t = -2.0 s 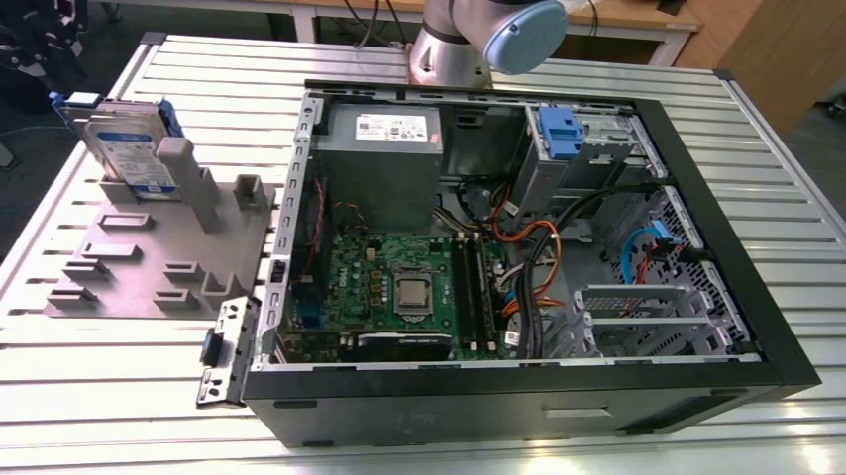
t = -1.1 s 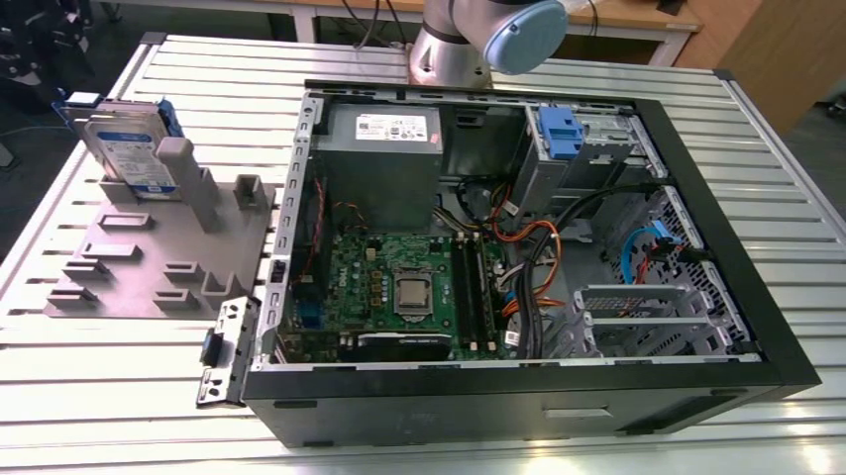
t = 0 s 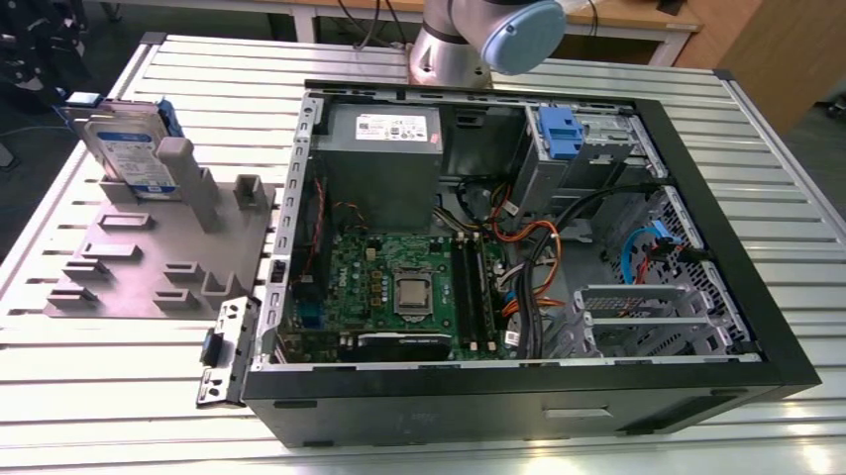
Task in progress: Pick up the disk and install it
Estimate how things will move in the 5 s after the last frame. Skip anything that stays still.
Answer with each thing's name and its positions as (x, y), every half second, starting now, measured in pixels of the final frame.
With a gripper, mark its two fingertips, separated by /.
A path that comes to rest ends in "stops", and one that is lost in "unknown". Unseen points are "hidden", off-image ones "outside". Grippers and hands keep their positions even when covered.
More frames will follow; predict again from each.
gripper: (88, 81)/(62, 104) (89, 84)/(67, 108) (91, 89)/(71, 112) (93, 90)/(73, 113) (96, 95)/(76, 118) (98, 100)/(80, 124) (100, 104)/(83, 128) (101, 109)/(84, 132) (102, 111)/(86, 134) stops

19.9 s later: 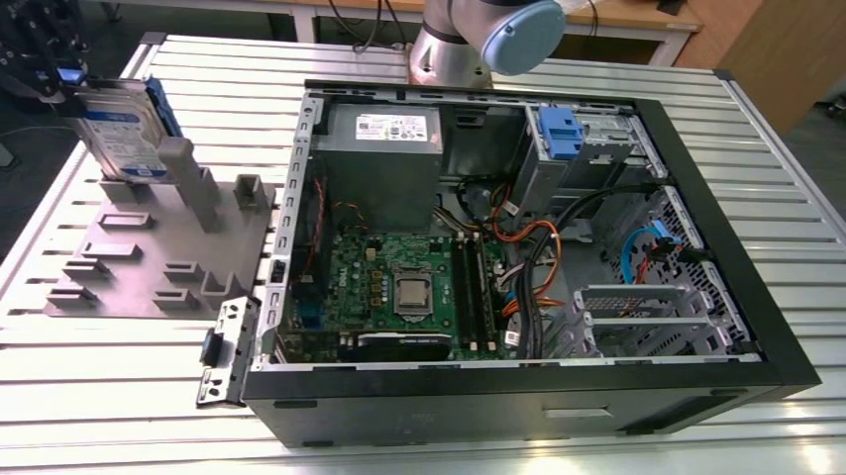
gripper: (91, 100)/(80, 116) (90, 99)/(79, 115) (90, 98)/(78, 113) (89, 96)/(77, 112) (88, 95)/(76, 111) (87, 93)/(75, 109) (86, 92)/(74, 108) (85, 90)/(73, 106) stops

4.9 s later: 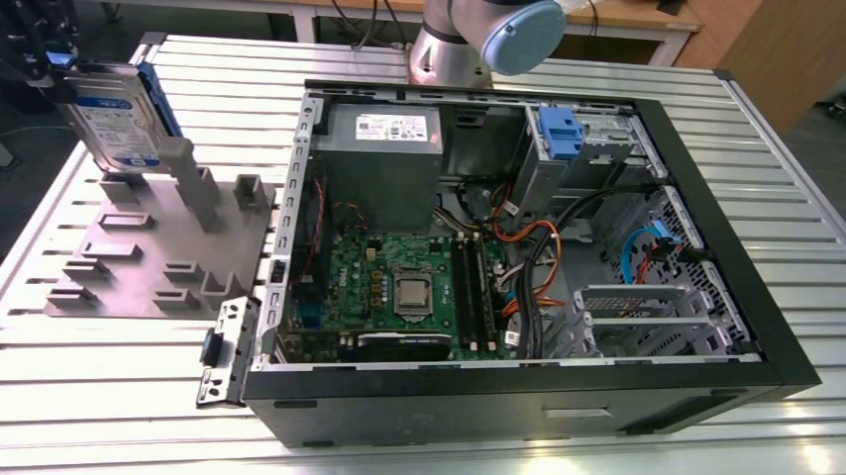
hard disk in blue caddy: (111, 115) (110, 113) (109, 111) (108, 109) (107, 108) (107, 106) (106, 106) (105, 104) stops
gripper: (82, 86)/(70, 101) (81, 84)/(69, 100) (80, 82)/(68, 98) (79, 80)/(67, 96) (78, 79)/(65, 94) (77, 77)/(64, 93) (76, 76)/(64, 91) (75, 74)/(62, 90) (74, 72)/(61, 88) stops

